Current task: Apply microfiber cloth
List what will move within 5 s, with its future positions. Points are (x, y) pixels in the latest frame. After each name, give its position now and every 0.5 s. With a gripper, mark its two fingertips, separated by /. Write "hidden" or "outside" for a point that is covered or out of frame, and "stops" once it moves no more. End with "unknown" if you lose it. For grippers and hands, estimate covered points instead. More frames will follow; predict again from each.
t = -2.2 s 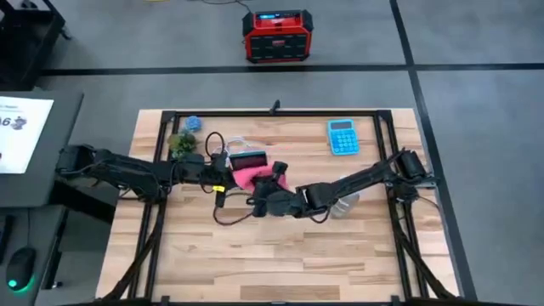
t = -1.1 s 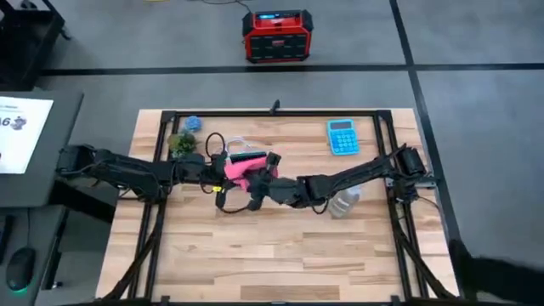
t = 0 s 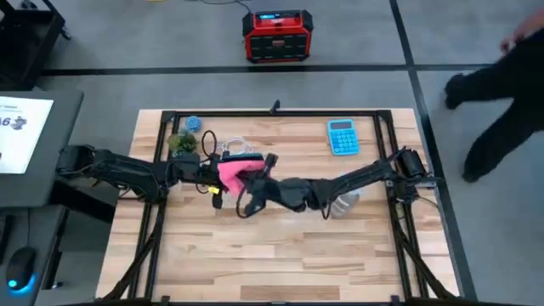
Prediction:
pink microfiber cloth: (241, 175) (247, 186) (245, 178) (256, 173) (258, 180) (258, 184) (258, 187) (260, 188) (264, 188) (260, 189) (267, 182)
teal smartphone: (243, 165) (247, 168) (248, 166) (252, 166) (253, 167) (254, 169) (254, 172) (254, 172) (255, 169) stops
left gripper: (239, 179)/(240, 175) (241, 181)/(241, 177) (241, 180)/(242, 175) (245, 181)/(246, 176) (246, 181)/(246, 177) (245, 182)/(246, 178) (245, 184)/(246, 179) (245, 184)/(246, 180) (247, 183)/(247, 179) (251, 181)/(251, 177) (251, 182)/(251, 177)
right gripper: (235, 176)/(238, 173) (241, 187)/(244, 183) (240, 178)/(243, 175) (251, 172)/(254, 170) (251, 179)/(254, 177) (251, 184)/(254, 182) (252, 187)/(255, 184) (254, 189)/(258, 186) (259, 189)/(262, 186) (256, 191)/(259, 188) (261, 182)/(265, 180)

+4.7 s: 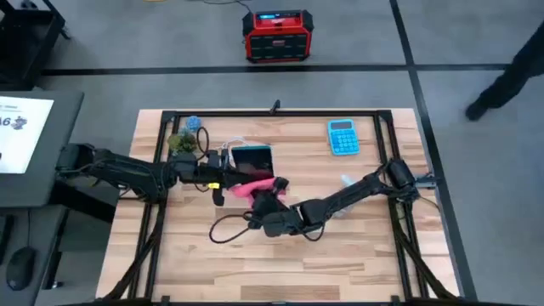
pink microfiber cloth: (257, 190) (274, 176) (258, 169) (255, 177) (263, 184) (272, 187) (279, 174) (265, 176) (258, 184) (258, 179) (255, 183)
teal smartphone: (252, 164) (255, 170) (255, 168) (256, 169) (258, 172) (259, 174) (259, 175) (259, 174) (259, 172) stops
right gripper: (252, 192)/(256, 190) (267, 175)/(270, 173) (252, 170)/(256, 168) (249, 179)/(252, 176) (256, 186)/(259, 184) (267, 187)/(270, 185) (274, 177)/(277, 175) (262, 176)/(266, 174) (257, 183)/(260, 180) (257, 178)/(260, 175) (254, 184)/(257, 182)

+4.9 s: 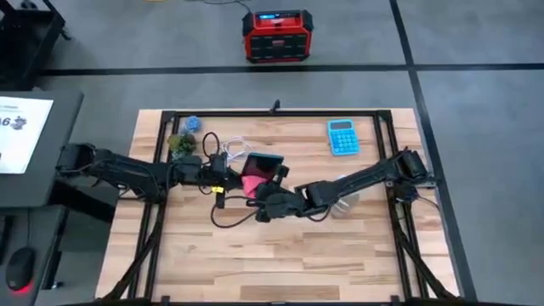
pink microfiber cloth: (256, 185) (250, 175) (253, 180) (259, 186) (264, 192) (269, 184) (275, 173) (268, 171) (275, 167) (274, 171) (272, 175)
left gripper: (250, 183)/(250, 178) (251, 182)/(251, 178) (251, 183)/(251, 179) (252, 184)/(252, 180) (252, 184)/(252, 180) (251, 180)/(251, 176) (251, 176)/(251, 171) (252, 171)/(252, 167) (252, 172)/(252, 167) stops
right gripper: (255, 186)/(258, 184) (248, 176)/(252, 173) (249, 181)/(252, 178) (254, 186)/(257, 183) (258, 192)/(261, 189) (263, 184)/(266, 182) (268, 173)/(271, 171) (264, 173)/(267, 171) (266, 169)/(269, 167) (266, 173)/(269, 171) (266, 178)/(269, 176)

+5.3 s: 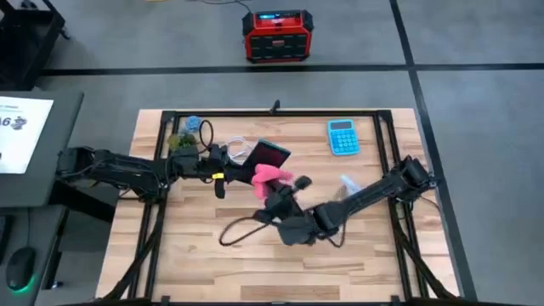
pink microfiber cloth: (269, 178) (260, 179) (266, 164) (271, 182) (277, 202) stops
teal smartphone: (264, 161) (264, 161) (262, 158) (254, 156) (250, 167) (237, 196) (229, 201) (229, 201) (228, 203) (231, 208) (241, 207)
left gripper: (254, 175)/(254, 171) (254, 175)/(254, 171) (251, 169)/(251, 165) (242, 164)/(240, 159) (237, 171)/(235, 168) (221, 194)/(220, 196) (213, 196)/(212, 199) (214, 196)/(212, 198) (215, 195)/(216, 193) (218, 188)/(223, 180) (226, 181)/(227, 172)
right gripper: (265, 182)/(269, 179) (257, 180)/(260, 178) (259, 165)/(263, 163) (251, 180)/(253, 176) (257, 199)/(258, 191) (262, 214)/(270, 207) (255, 212)/(263, 204) (245, 204)/(250, 197) (239, 205)/(242, 200) (241, 210)/(242, 207) (243, 208)/(244, 204)

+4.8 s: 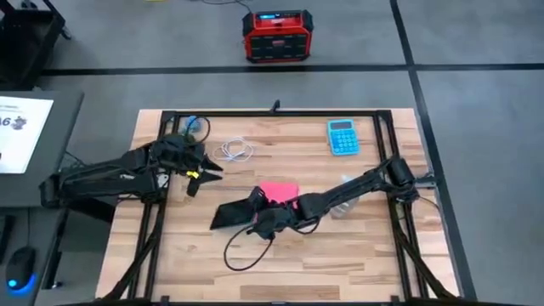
teal smartphone: (237, 213) (246, 198) (253, 186) (256, 185) (258, 185) (255, 189) (250, 193) (247, 193) (248, 191) (252, 184) (239, 178)
left gripper: (223, 178)/(224, 170) (231, 184)/(232, 176) (239, 189)/(240, 181) (249, 189)/(250, 180) (260, 190)/(260, 180) (262, 194)/(261, 185) (255, 195)/(254, 189) (252, 195)/(252, 190) (252, 193)/(252, 189) (249, 186)/(249, 190) (238, 183)/(238, 186)
right gripper: (240, 215)/(241, 211) (249, 199)/(250, 194) (257, 185)/(257, 181) (258, 184)/(258, 180) (259, 183)/(259, 179) (257, 188)/(256, 183) (253, 189)/(252, 185) (252, 189)/(251, 184) (252, 190)/(252, 180) (275, 189)/(275, 178) (311, 221)/(313, 209)

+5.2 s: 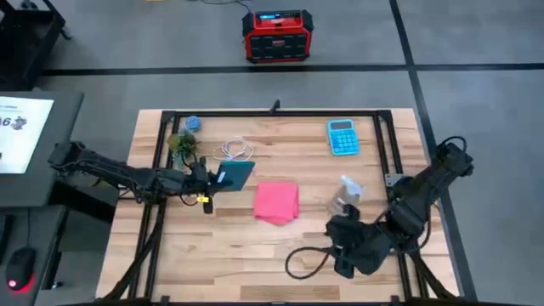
teal smartphone: (234, 176) (246, 178) (258, 178) (263, 179) (264, 179) (264, 179) (264, 179) (268, 178) stops
clear spray bottle: (345, 198) (345, 198) (345, 198) (344, 198) (342, 198) (339, 200) (334, 201) (326, 231) (326, 233) stops
left gripper: (233, 181)/(233, 184) (244, 182)/(244, 185) (256, 181)/(256, 185) (259, 181)/(259, 185) (259, 182)/(259, 185) (259, 182)/(259, 185) (259, 182)/(259, 185) (265, 181)/(265, 184) stops
right gripper: (326, 234)/(328, 222) (350, 227)/(354, 217) (353, 208)/(360, 194) (344, 197)/(352, 183) (336, 194)/(343, 183) (331, 195)/(337, 186) (326, 196)/(332, 187) (319, 221)/(325, 212) (318, 224)/(323, 214) (316, 227)/(322, 217) (315, 229)/(320, 220)

